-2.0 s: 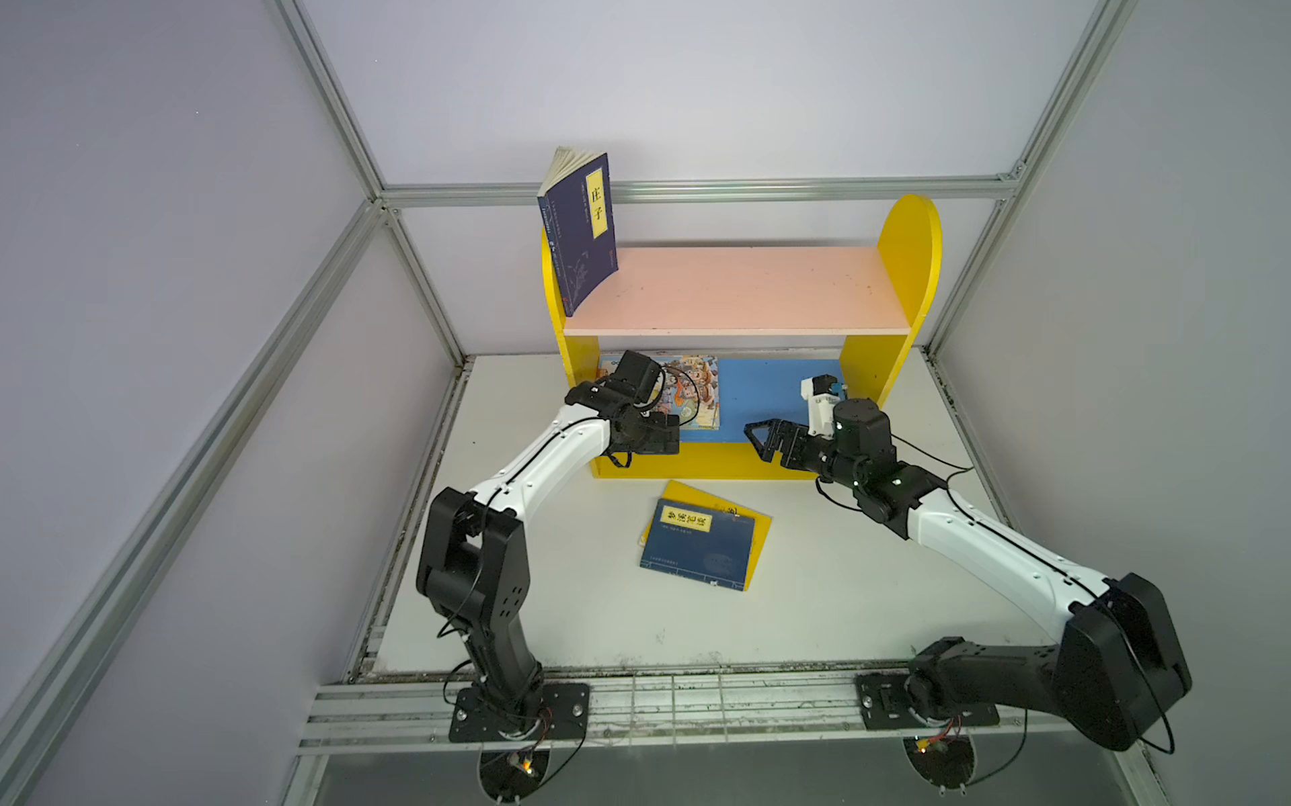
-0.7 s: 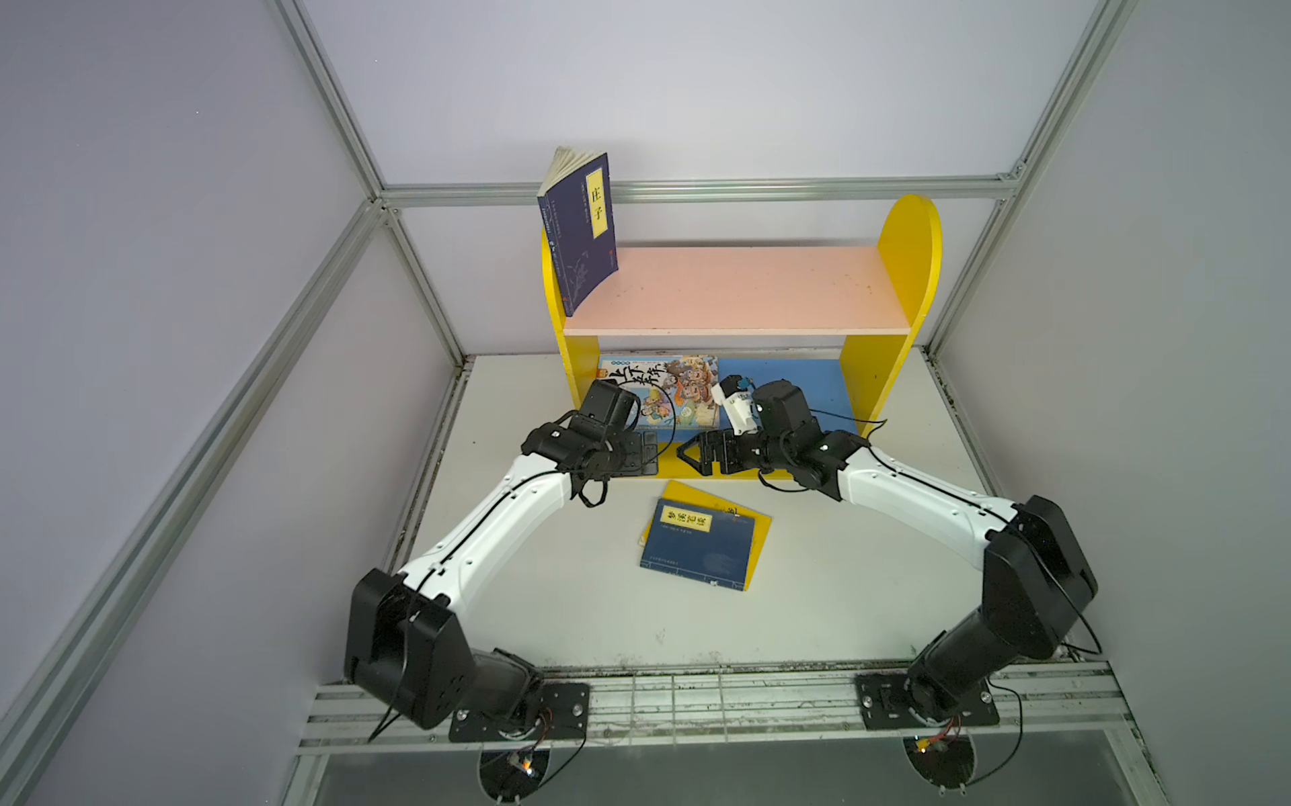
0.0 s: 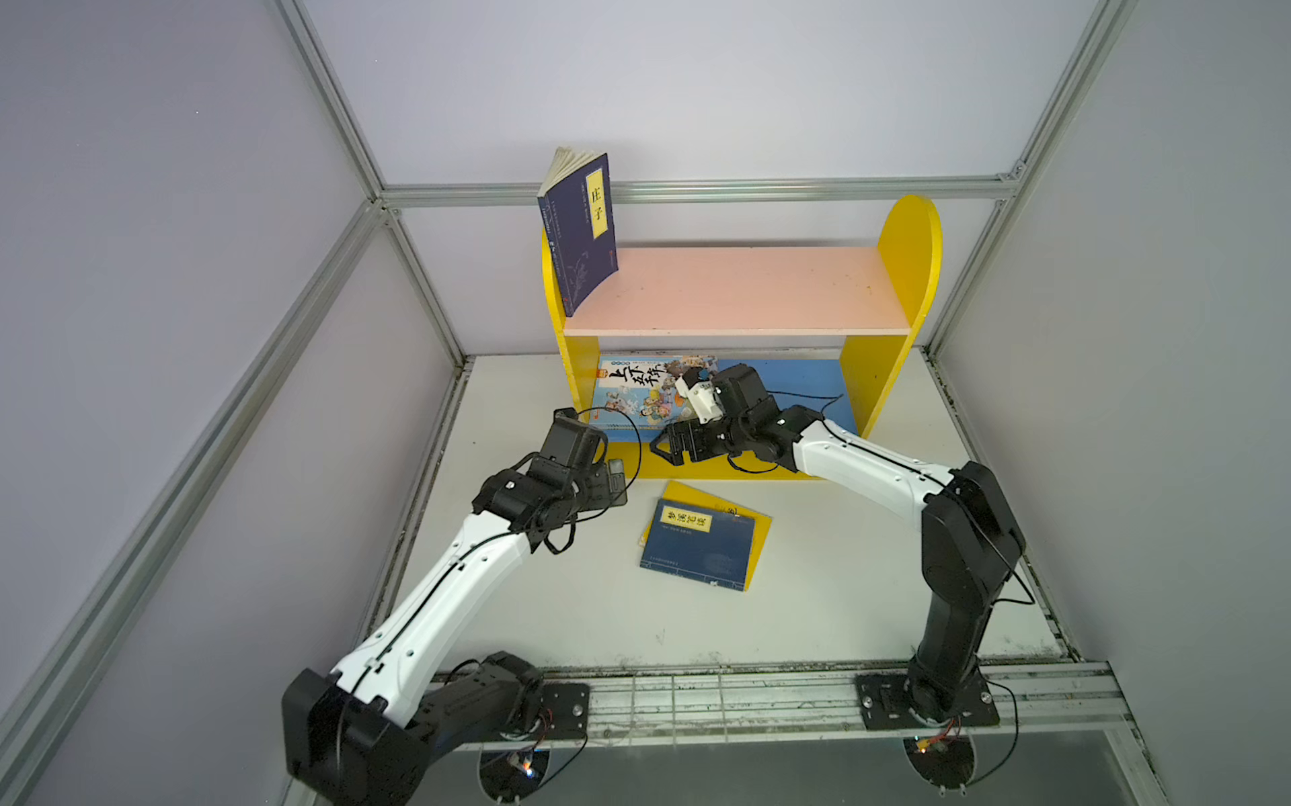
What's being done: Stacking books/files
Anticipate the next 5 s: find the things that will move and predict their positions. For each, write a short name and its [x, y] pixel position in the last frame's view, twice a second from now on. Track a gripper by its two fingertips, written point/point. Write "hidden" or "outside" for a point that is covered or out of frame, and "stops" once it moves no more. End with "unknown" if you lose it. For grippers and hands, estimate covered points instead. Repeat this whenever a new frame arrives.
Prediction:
robot's left gripper: [561, 486]/[617, 478] [559, 490]/[615, 482] [560, 502]/[615, 492] [602, 551]/[651, 536] [625, 591]/[665, 565] [641, 596]/[678, 566] [639, 592]/[675, 561] [646, 592]/[682, 560] [650, 587]/[684, 554] [652, 582]/[682, 553] [651, 571]/[679, 544]
robot's right gripper: [654, 441]/[688, 432] [654, 436]/[690, 425] [658, 442]/[694, 432] [716, 495]/[756, 486] [726, 550]/[767, 548] [704, 542]/[741, 543] [705, 501]/[745, 489] [685, 517]/[718, 501] [688, 537]/[717, 529] [699, 547]/[720, 545] [691, 552]/[702, 551]

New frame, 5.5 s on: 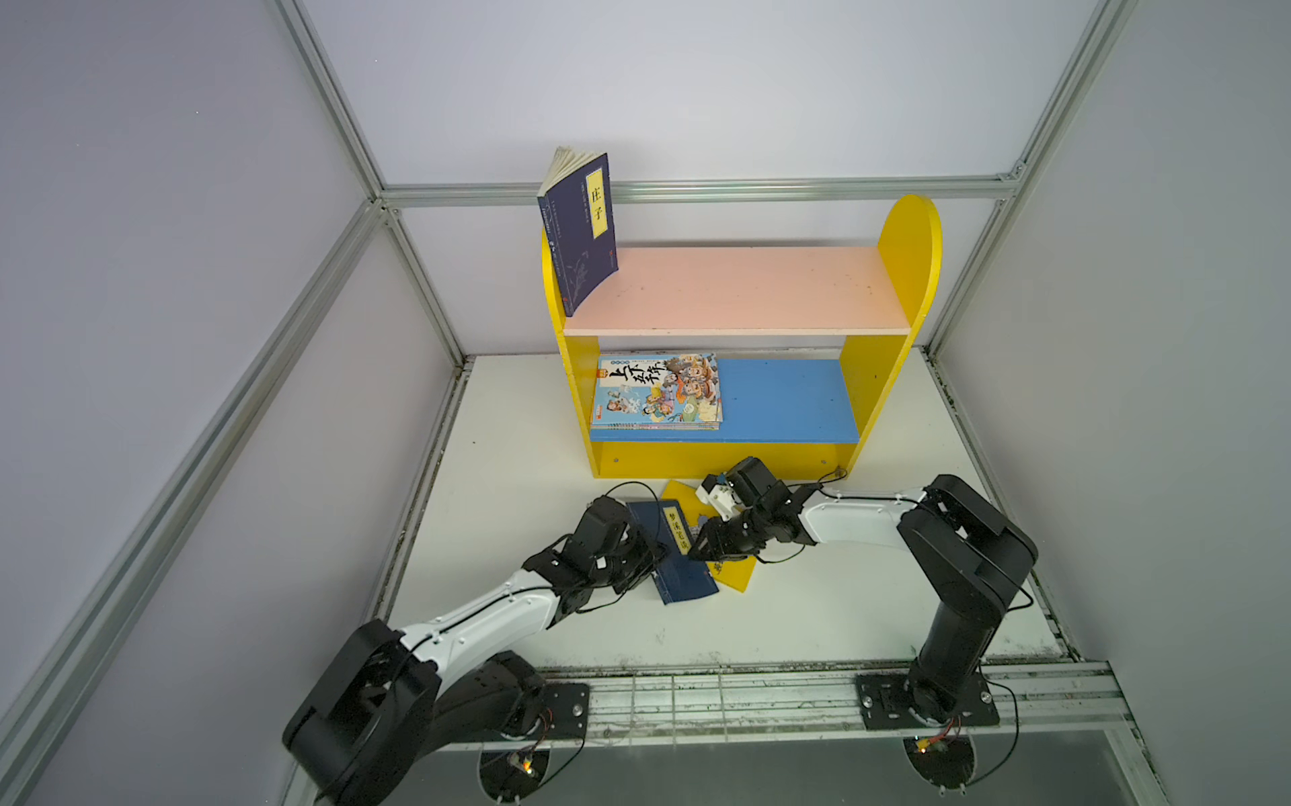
dark blue book with yellow label: [670, 552] [689, 484] [707, 415] [726, 347] [684, 285] [643, 234] [617, 228] [605, 228] stops
robot's left gripper: [665, 555]/[669, 551] [666, 542]/[670, 540] [682, 490]/[687, 491] [704, 357]/[712, 361] [642, 266]/[649, 268] [631, 248]/[638, 250] [608, 240]/[615, 241] [592, 241]/[600, 241] [575, 263]/[602, 263] [569, 270]/[605, 269] [564, 275]/[616, 274]
robot's right gripper: [688, 552]/[698, 552] [694, 533]/[731, 526] [755, 480]/[802, 468] [778, 473]/[826, 459] [766, 466]/[810, 450] [758, 463]/[802, 446] [755, 463]/[799, 446] [748, 465]/[792, 448] [748, 465]/[791, 448] [747, 465]/[789, 448] [741, 458]/[784, 440]

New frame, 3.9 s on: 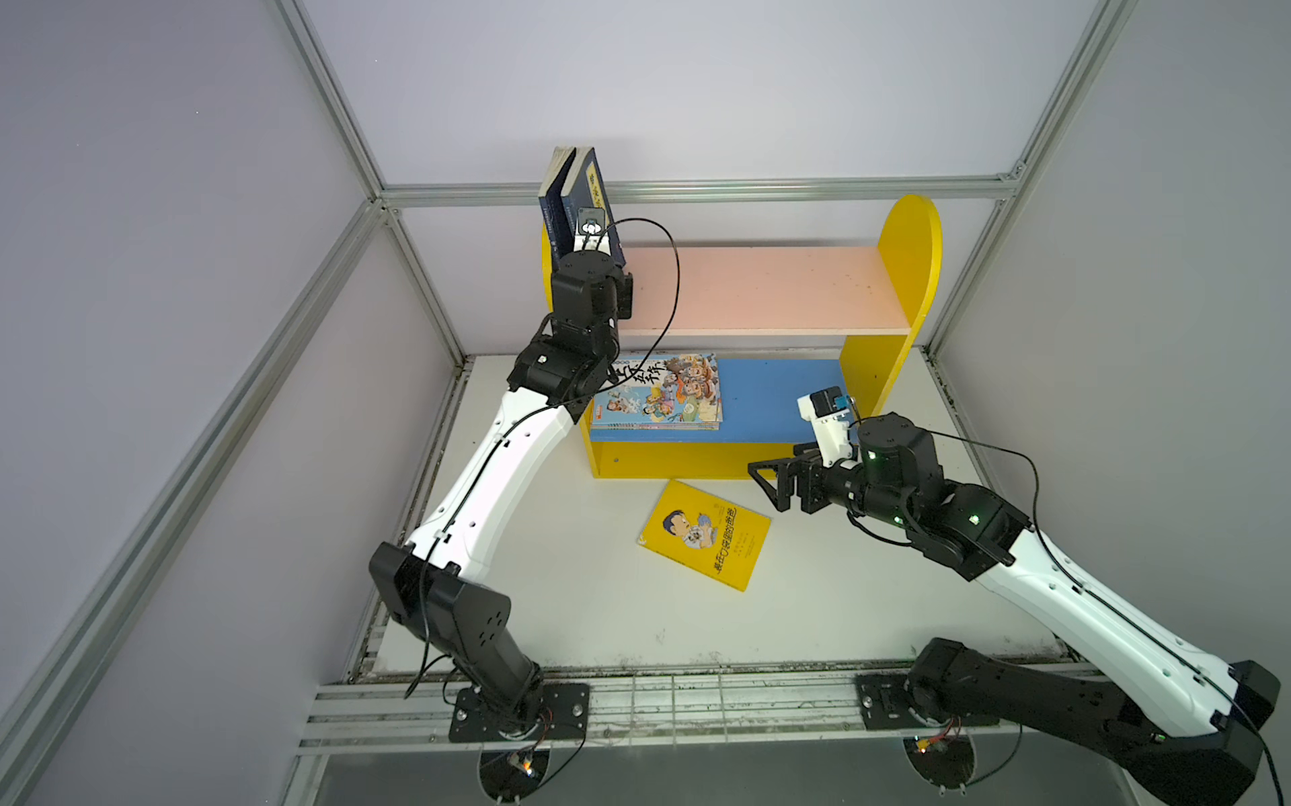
robot's left gripper: [578, 258]/[601, 258] [570, 268]/[604, 268] [564, 274]/[614, 273] [563, 282]/[616, 281] [559, 295]/[619, 291] [550, 304]/[613, 297] [526, 317]/[590, 305] [489, 329]/[561, 314] [439, 351]/[497, 319] [466, 361]/[516, 330] [482, 365]/[529, 334]
robot's right gripper: [748, 465]/[791, 448] [747, 465]/[790, 448] [743, 460]/[785, 443] [737, 446]/[780, 429] [725, 431]/[769, 413] [710, 401]/[755, 384] [693, 351]/[739, 338] [653, 293]/[696, 286] [625, 263]/[660, 261] [630, 259]/[646, 259] [629, 258]/[630, 258]

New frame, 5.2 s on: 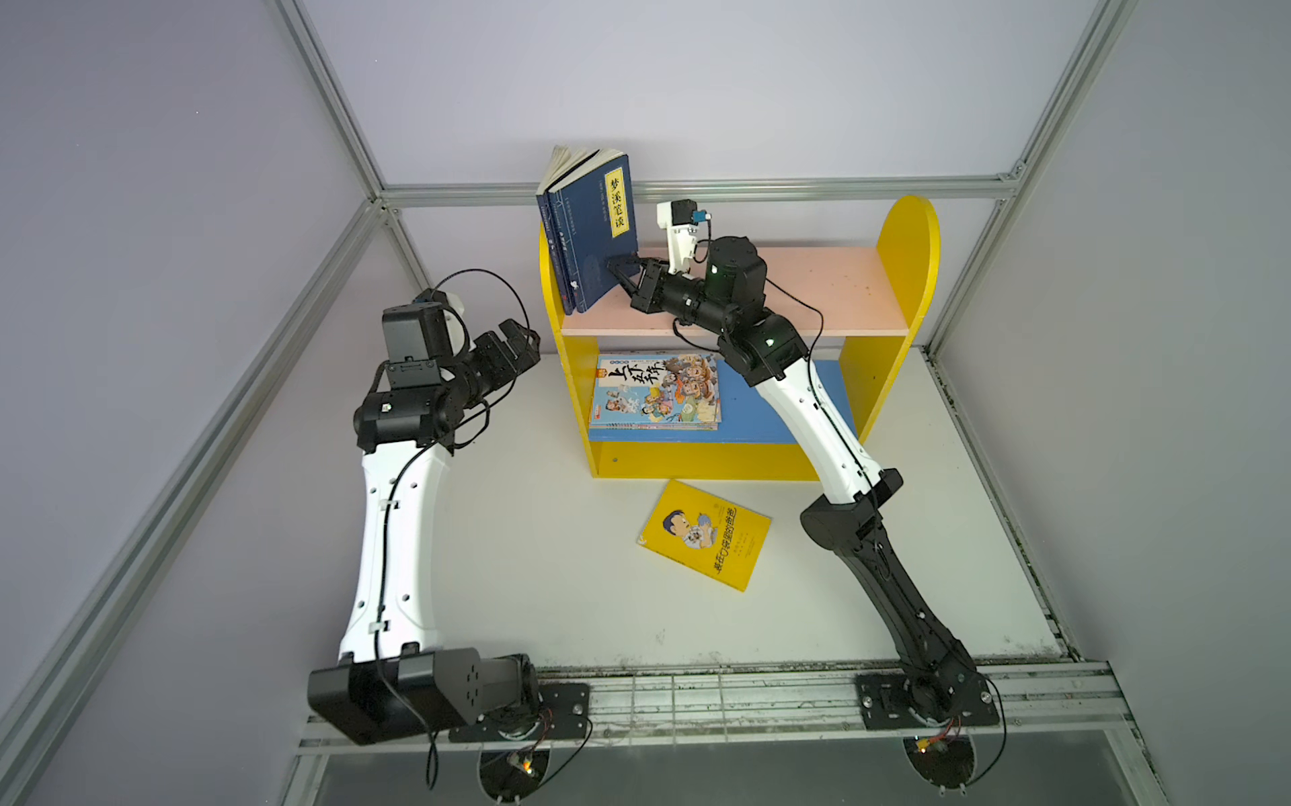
robot's left gripper: [491, 366]/[536, 335] [497, 363]/[540, 332] [501, 367]/[543, 337] [502, 376]/[543, 345] [502, 433]/[546, 402] [592, 552]/[641, 533] [616, 549]/[661, 531] [617, 533]/[652, 511] [631, 537]/[661, 519] [640, 535]/[667, 520] [623, 536]/[662, 517]
robot's right gripper: [619, 264]/[619, 263] [620, 272]/[630, 271] [638, 269]/[665, 265] [722, 331]/[766, 317] [769, 464]/[819, 443] [772, 548]/[815, 548] [746, 545]/[783, 554] [737, 540]/[765, 551] [734, 541]/[754, 550] [740, 545]/[752, 551] [750, 502]/[782, 502]

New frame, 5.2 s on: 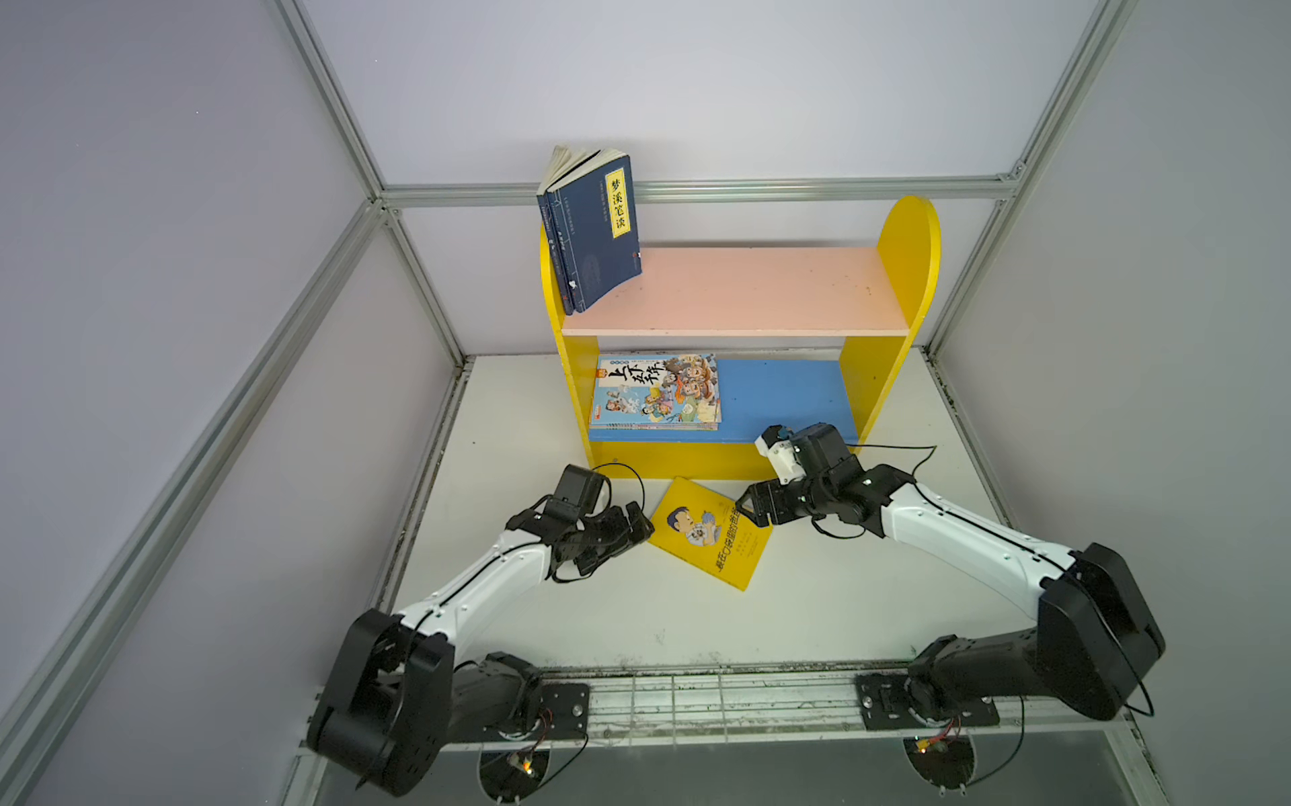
yellow book with cartoon man: [708, 532] [708, 532] [708, 532] [707, 533] [703, 537] [682, 540] [670, 544] [652, 540] [696, 476] [672, 383] [648, 291]
robot's left gripper: [612, 554]/[653, 530] [642, 586]/[681, 559] [657, 586]/[688, 554] [657, 586]/[686, 554] [659, 584]/[688, 551] [675, 576]/[699, 546] [675, 576]/[688, 558] [661, 568]/[666, 564] [694, 512]/[702, 515] [662, 350]/[672, 354] [626, 281]/[635, 283]
robot's right gripper: [735, 503]/[766, 494] [723, 522]/[750, 507] [721, 522]/[748, 507] [727, 508]/[756, 492] [722, 527]/[748, 515] [715, 543]/[721, 542] [705, 548]/[710, 547] [715, 521]/[751, 513] [756, 471]/[801, 458] [772, 435]/[822, 418] [763, 434]/[812, 416]

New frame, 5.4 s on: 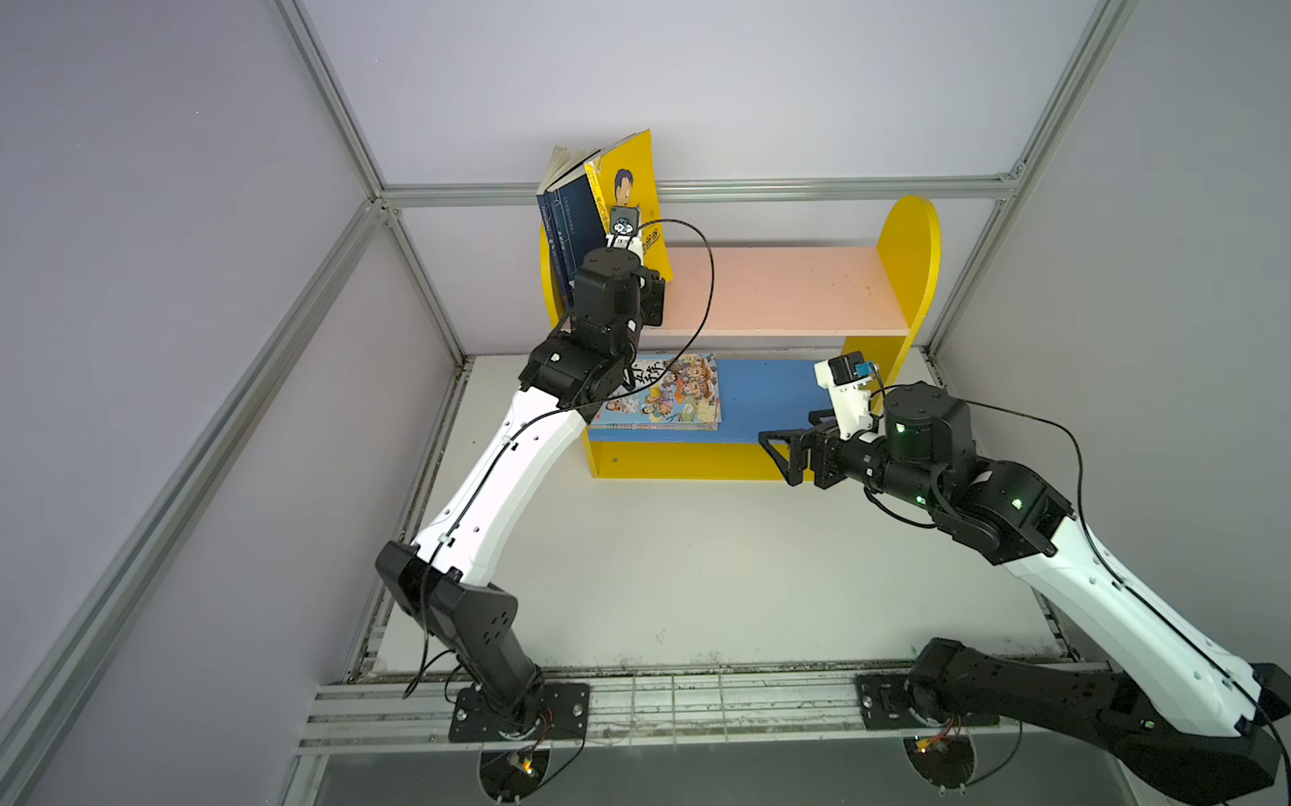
yellow book with cartoon man: [629, 218] [624, 214] [615, 213] [595, 220] stops
robot's left gripper: [627, 263]/[636, 264] [628, 252]/[636, 253] [615, 251]/[623, 251] [598, 276]/[632, 277] [580, 285]/[637, 285] [576, 300]/[637, 298] [562, 328]/[621, 321] [575, 310]/[633, 304] [664, 289]/[718, 285] [691, 281]/[744, 290] [664, 262]/[717, 269]

